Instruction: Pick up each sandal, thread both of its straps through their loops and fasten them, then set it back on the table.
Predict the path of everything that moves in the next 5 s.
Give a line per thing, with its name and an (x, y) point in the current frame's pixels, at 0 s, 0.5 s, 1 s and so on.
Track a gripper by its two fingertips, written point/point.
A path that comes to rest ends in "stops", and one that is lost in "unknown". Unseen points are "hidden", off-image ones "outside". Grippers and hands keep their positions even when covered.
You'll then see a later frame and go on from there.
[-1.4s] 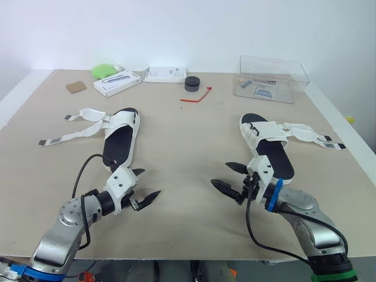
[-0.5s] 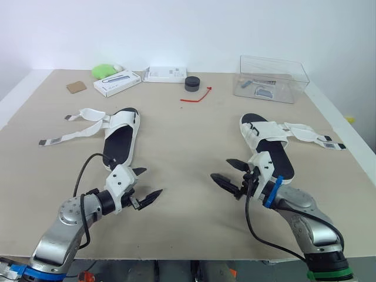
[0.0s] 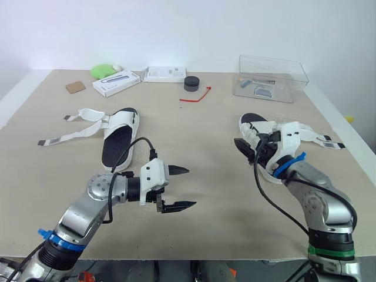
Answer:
white sandal with black insole: (270, 145) (267, 145) (264, 144) (261, 143) (230, 164) (206, 181) stops
left gripper: (190, 171)/(197, 203) (188, 165)/(197, 195) (186, 159)/(197, 187) (184, 153)/(197, 179) (174, 158)/(185, 184) (167, 162)/(176, 189) (169, 163)/(178, 190) (174, 178)/(177, 186) (177, 183)/(178, 185) stops
right gripper: (249, 134)/(234, 139) (249, 134)/(236, 138) (249, 133)/(239, 138) (249, 133)/(241, 137) (226, 163)/(220, 172) (210, 187)/(207, 203) (223, 183)/(223, 219) (215, 154)/(213, 163) (201, 144)/(198, 141) (195, 127)/(190, 122) (192, 121)/(187, 116)

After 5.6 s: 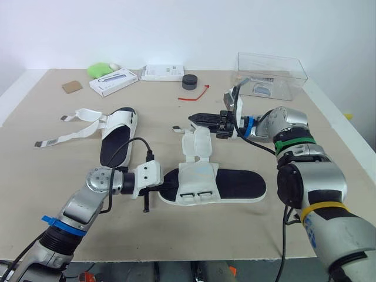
white sandal with black insole: (209, 180) (208, 180) (208, 179) (209, 177) (211, 174) stops
left gripper: (177, 184)/(179, 187) (178, 186)/(179, 188) (179, 187)/(180, 188) (180, 181)/(181, 183) (180, 175)/(181, 177) stops
right gripper: (191, 120)/(188, 118) (196, 144)/(194, 141) (201, 167)/(200, 164) (201, 168)/(200, 166) (201, 164)/(200, 162) (218, 172)/(215, 152) (229, 187)/(225, 185) (223, 193)/(219, 210) (214, 191)/(210, 208) (207, 197)/(204, 205) (202, 194)/(200, 196)

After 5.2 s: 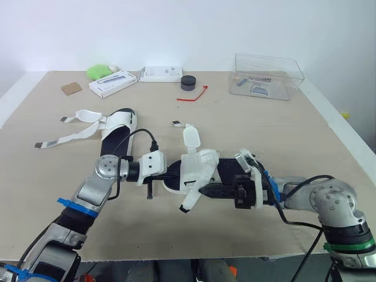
white sandal with black insole: (211, 172) (213, 171) (214, 171) (214, 171) (214, 171) (214, 171) (215, 171) (216, 171) (217, 172) (217, 174) (218, 176)
right gripper: (200, 190)/(198, 190) (210, 150)/(208, 149) (213, 152)/(212, 152) (215, 154)/(213, 154) (204, 166)/(203, 166) (199, 171)/(197, 171) (199, 171)/(197, 171) (207, 167)/(206, 166) (209, 172)/(207, 172) (209, 175)/(207, 175) (210, 179)/(208, 179)

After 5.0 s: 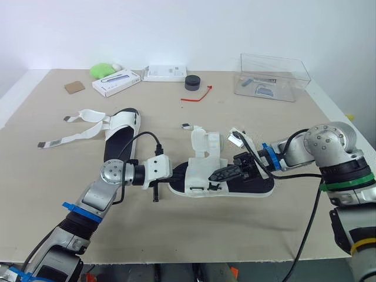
right gripper: (210, 179)/(208, 179) (208, 187)/(206, 187) (206, 189)/(204, 190) (207, 175)/(205, 176) (206, 175)/(204, 175) (206, 182)/(204, 184) (219, 198)/(218, 211) (214, 203)/(212, 209) (213, 221)/(213, 224) (217, 240)/(217, 244) (231, 231)/(235, 252)

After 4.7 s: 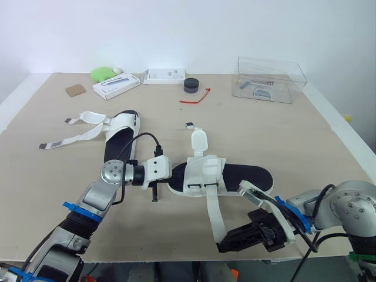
right gripper: (217, 245)/(218, 249) (240, 222)/(246, 254) (215, 215)/(200, 189) (218, 203)/(201, 186) (215, 209)/(198, 191) (213, 213)/(199, 198) (208, 203)/(200, 196) (198, 180)/(195, 177) (197, 155)/(197, 152) (207, 152)/(206, 150) (211, 156)/(210, 155)

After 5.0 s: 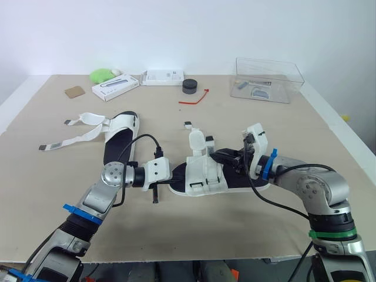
right gripper: (211, 156)/(210, 155) (211, 155)/(209, 154) (210, 155)/(209, 153) (205, 145)/(203, 144) (198, 140)/(195, 138) (188, 130)/(181, 125) (180, 118)/(173, 113) (181, 113)/(178, 111) (176, 129)/(174, 128) (182, 172)/(180, 170) (192, 189)/(179, 176)

